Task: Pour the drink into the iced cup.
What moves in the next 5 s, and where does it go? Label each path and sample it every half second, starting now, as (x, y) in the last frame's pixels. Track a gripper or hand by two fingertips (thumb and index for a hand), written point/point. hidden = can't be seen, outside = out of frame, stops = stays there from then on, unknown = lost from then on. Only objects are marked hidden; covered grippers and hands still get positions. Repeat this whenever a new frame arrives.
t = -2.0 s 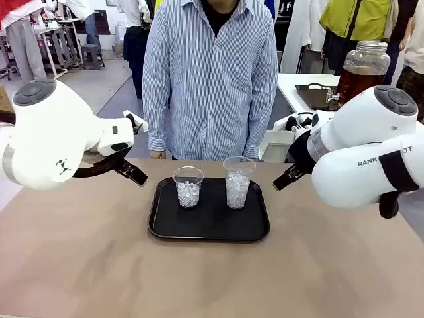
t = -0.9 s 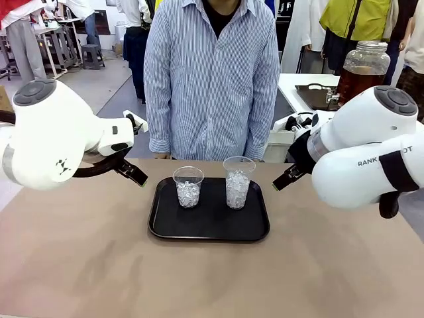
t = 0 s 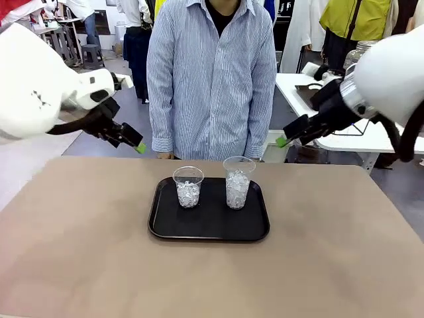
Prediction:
hand on the left: (172, 161)/(167, 164) (172, 148)/(167, 147) (168, 149)/(164, 150) (168, 152)/(164, 154) (168, 156)/(164, 157) (178, 157)/(173, 159) (180, 157)/(176, 159) (176, 158)/(172, 160) (175, 158)/(170, 159) (180, 157)/(174, 159) (184, 154)/(179, 156)
hand on the right: (250, 163)/(254, 166) (249, 150)/(253, 151) (244, 155)/(248, 158) (240, 154)/(243, 157) (242, 161)/(247, 164) (247, 160)/(252, 162) (250, 159)/(255, 161) (250, 157)/(255, 160) (264, 127)/(269, 129) (250, 123)/(250, 138) (249, 130)/(246, 145)
robot's left gripper: (142, 149)/(119, 144) (136, 146)/(116, 151) (135, 148)/(115, 152) (131, 139)/(113, 151) (125, 126)/(115, 149) (128, 125)/(122, 151) (128, 113)/(126, 140) stops
robot's right gripper: (302, 142)/(280, 141) (303, 146)/(286, 134) (305, 149)/(287, 138) (307, 149)/(292, 129) (308, 139)/(302, 108) (303, 146)/(301, 115) (301, 141)/(301, 109) stops

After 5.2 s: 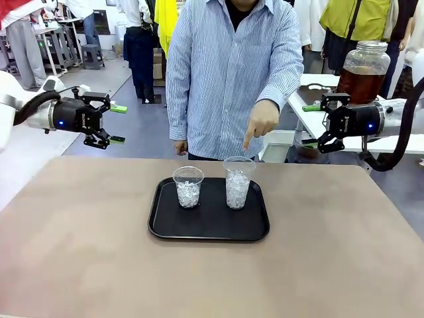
hand on the left: (185, 152)/(182, 155) (185, 154)/(181, 156) (181, 155)/(177, 158) (176, 156)/(171, 158) stops
robot's right gripper: (302, 142)/(303, 110) (302, 142)/(303, 110) (302, 142)/(303, 110) (303, 138)/(310, 112) (306, 144)/(315, 132) (305, 145)/(315, 133) (293, 149)/(303, 155) (285, 154)/(293, 168) (285, 155)/(293, 168) (279, 158)/(282, 174) (267, 167)/(269, 185)

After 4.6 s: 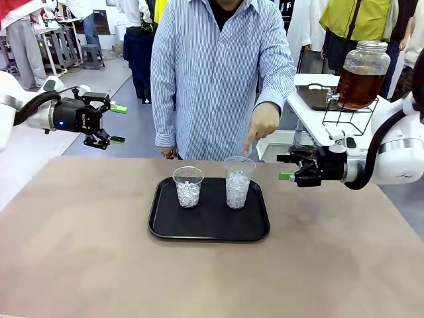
tall clear plastic cup with ice: (238, 184) (238, 184) (238, 184) (238, 184) (238, 184) (238, 184) (238, 184) (238, 184) (237, 184) (238, 170) (240, 147)
hand on the right: (250, 136)/(244, 153) (250, 137)/(246, 153) (257, 128)/(252, 139) (259, 134)/(257, 139) (254, 152)/(259, 156) (251, 158)/(257, 161) (250, 156)/(254, 158) (250, 160)/(254, 162) (250, 163)/(255, 165) (250, 161)/(255, 164) (247, 148)/(254, 151)
robot's right gripper: (275, 159)/(278, 176) (266, 169)/(268, 187) (257, 172)/(260, 190) (251, 173)/(255, 191) (247, 174)/(251, 191) (242, 175)/(246, 192) (235, 175)/(238, 191) (230, 176)/(233, 192) (228, 179)/(229, 189) (228, 171)/(229, 178) (229, 129)/(231, 135)

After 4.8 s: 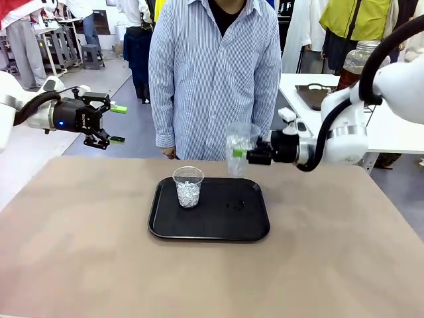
tall clear plastic cup with ice: (240, 150) (240, 143) (240, 136) (240, 130) (240, 130) (240, 130) (240, 130) (240, 130) (241, 130) (240, 128) (238, 128)
hand on the left: (175, 157)/(170, 159) (175, 157)/(170, 159) (176, 157)/(171, 159) (176, 158)/(171, 160) (175, 157)/(170, 159) (178, 155)/(173, 157) (184, 151)/(180, 154) (184, 152)/(179, 154) (180, 152)/(175, 155) (175, 154)/(170, 157) (172, 155)/(167, 158)
hand on the right: (250, 158)/(255, 160) (242, 134)/(252, 138) (233, 111)/(248, 115) (225, 87)/(244, 92) (221, 106)/(263, 110) (221, 112)/(258, 118) (222, 113)/(257, 119) (221, 113)/(257, 119) (223, 113)/(258, 119) (223, 111)/(256, 116) (220, 112)/(253, 115)
robot's right gripper: (230, 144)/(231, 150) (228, 122)/(230, 128) (229, 125)/(231, 130) (229, 125)/(231, 130) (229, 125)/(231, 130) (229, 125)/(231, 130) (229, 125)/(231, 130) (229, 125)/(231, 130) (229, 125)/(232, 130) (240, 123)/(244, 133) (265, 128)/(271, 139)

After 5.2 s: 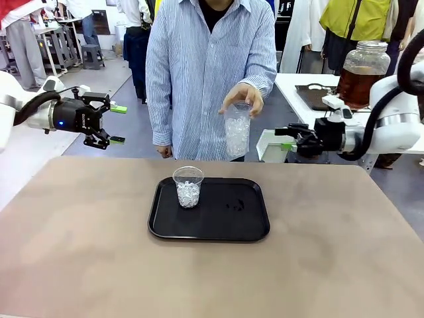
tall clear plastic cup with ice: (237, 129) (237, 129) (237, 129) (239, 128) (252, 122) (276, 115) (297, 112) (310, 113) (316, 113) stops
hand on the left: (170, 155)/(166, 158) (169, 156)/(164, 158) (169, 157)/(165, 160) (178, 158)/(173, 161) (223, 150)/(220, 155) (282, 118)/(282, 126) (306, 108)/(305, 116) (329, 89)/(330, 88) (335, 85)/(338, 80) (337, 86)/(340, 81) (338, 87)/(341, 83)
hand on the right: (219, 113)/(252, 116) (220, 112)/(252, 117) (221, 112)/(252, 117) (225, 111)/(254, 117) (242, 109)/(267, 112) (267, 105)/(290, 103) (289, 104)/(305, 100) (302, 107)/(315, 100) (315, 105)/(320, 100) stops
robot's right gripper: (275, 133)/(282, 145) (287, 138)/(293, 153) stops

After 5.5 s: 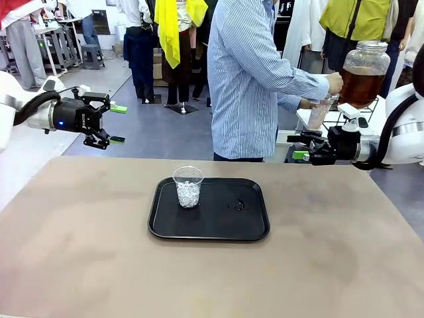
tall clear plastic cup with ice: (320, 111) (320, 111) (320, 111) (320, 111) (320, 111) (320, 111) (319, 111) (317, 111) (308, 111) (295, 105) (291, 79)
hand on the left: (339, 89)/(343, 84) (339, 91)/(343, 87) (339, 91)/(343, 87) (339, 91)/(343, 87) (338, 90)/(342, 86) (337, 89)/(341, 85) (335, 89)/(339, 85) (330, 90)/(334, 86) (325, 95)/(330, 94) (307, 116)/(311, 122) (286, 137)/(284, 146)
hand on the right: (313, 107)/(323, 101) (313, 107)/(323, 101) (313, 107)/(323, 101) (313, 107)/(323, 101) (313, 107)/(323, 101) (313, 107)/(323, 101) (312, 107)/(322, 101) (309, 106)/(320, 100) (301, 104)/(313, 98) (291, 96)/(301, 91) (293, 73)/(296, 68)

